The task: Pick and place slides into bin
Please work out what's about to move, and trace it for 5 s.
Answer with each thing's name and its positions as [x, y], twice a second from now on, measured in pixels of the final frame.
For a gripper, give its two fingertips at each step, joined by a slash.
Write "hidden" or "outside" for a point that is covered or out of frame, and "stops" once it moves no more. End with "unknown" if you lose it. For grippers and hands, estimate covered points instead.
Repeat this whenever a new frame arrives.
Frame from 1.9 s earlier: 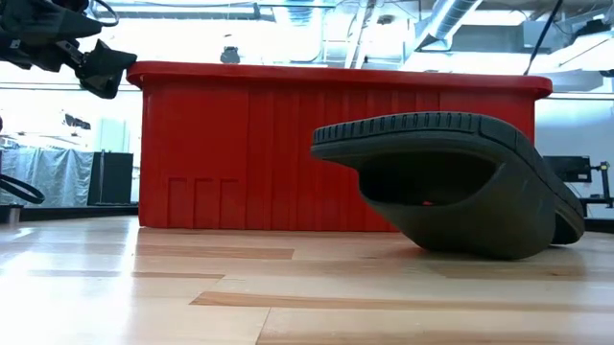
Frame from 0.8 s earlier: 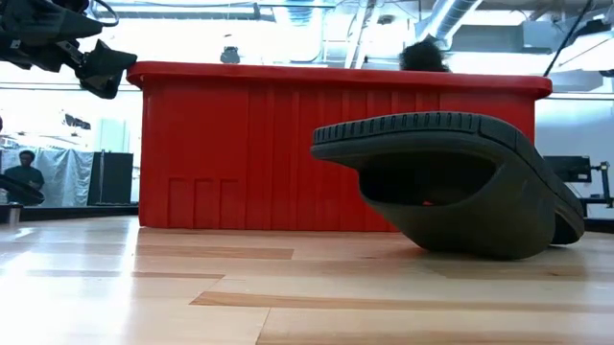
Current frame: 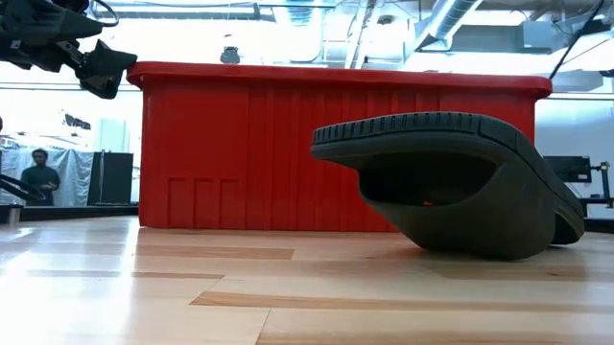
black slide sandal: [453, 182] [453, 182] [453, 182] [453, 182] [453, 182] [453, 182] [453, 182] [436, 214] [431, 220] [454, 207] [485, 191]
robot's right gripper: outside outside outside outside outside/[445, 27] [448, 31]/[413, 53] [458, 79]/[420, 91] [458, 227]/[423, 195] [434, 259]/[410, 222] [445, 258]/[445, 258] [431, 98]/[431, 98]

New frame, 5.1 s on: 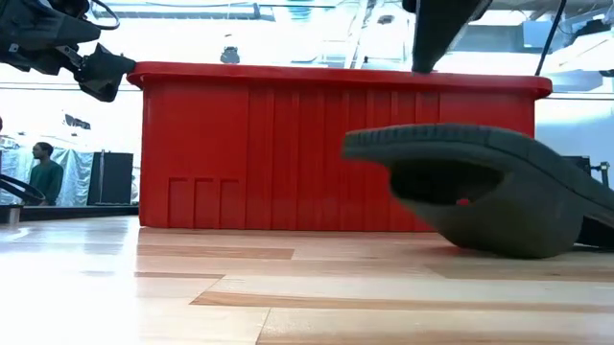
robot's left gripper: [134, 65]/[99, 37] [134, 66]/[99, 38] [134, 66]/[98, 38] [131, 79]/[95, 53] [115, 119]/[77, 99] [103, 139]/[65, 122] stops
robot's right gripper: [429, 72]/[429, 73] [492, 14]/[480, 41] [558, 24]/[505, 94] outside/[396, 0] outside outside outside outside outside outside outside

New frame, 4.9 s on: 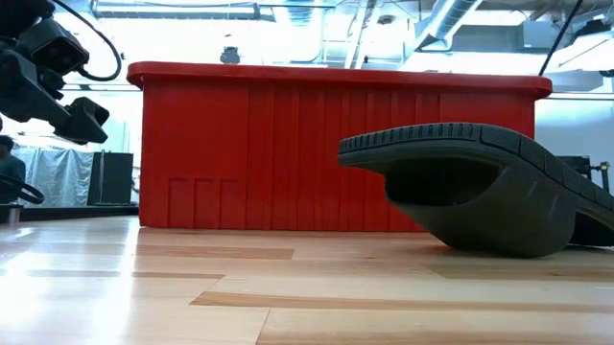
robot's right gripper: outside outside outside outside/[364, 11] outside/[321, 23] outside/[286, 60] outside/[388, 93] [327, 54]/[409, 135] outside/[439, 10] outside outside

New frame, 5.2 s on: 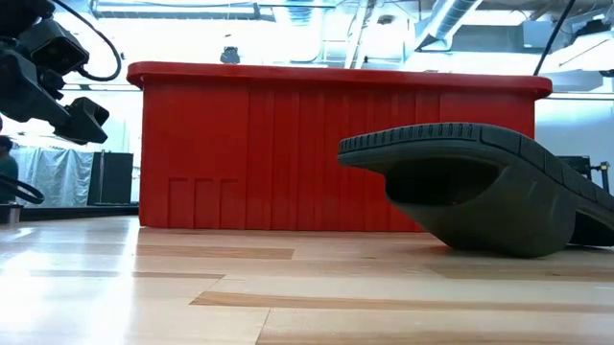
robot's right gripper: outside [511, 10]/[490, 43] outside/[359, 4] [343, 25]/[373, 33] [357, 76]/[388, 72] [444, 16]/[448, 26] [437, 13]/[439, 18] [480, 23]/[443, 11] [497, 29]/[452, 19] [483, 33]/[448, 24] [491, 58]/[463, 47]

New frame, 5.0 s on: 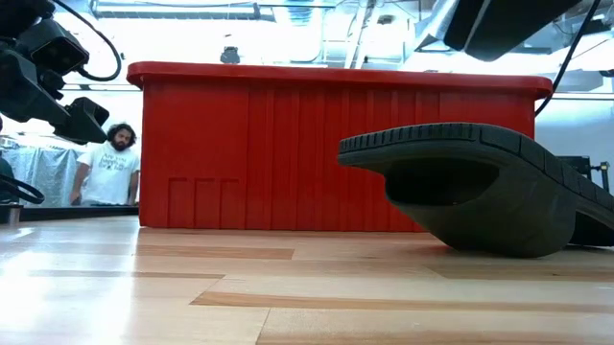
black slide sandal: [487, 187] [487, 187] [487, 187] [488, 189] [495, 195] [513, 197] [525, 194] stops
robot's right gripper: [491, 58]/[463, 47] [493, 59]/[462, 46] [488, 76]/[449, 56] [460, 144]/[434, 111] [402, 192]/[401, 156] [388, 205]/[388, 204] [425, 180]/[425, 180] [402, 108]/[405, 109] [388, 114]/[417, 122] [353, 128]/[401, 134] [392, 129]/[442, 132]

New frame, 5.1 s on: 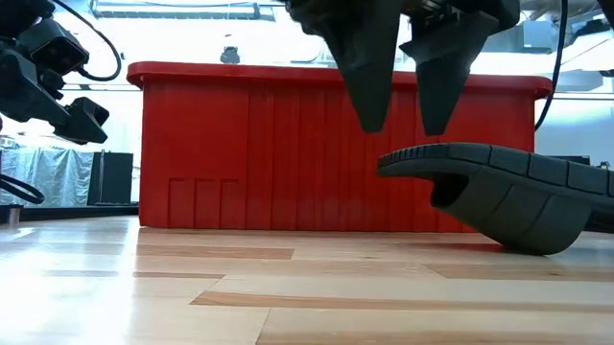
robot's right gripper: [392, 125]/[442, 129] [380, 125]/[429, 130] [347, 134]/[407, 135] [335, 140]/[395, 139] [332, 147]/[388, 146] [352, 127]/[364, 127] [519, 59]/[519, 60] outside outside outside outside

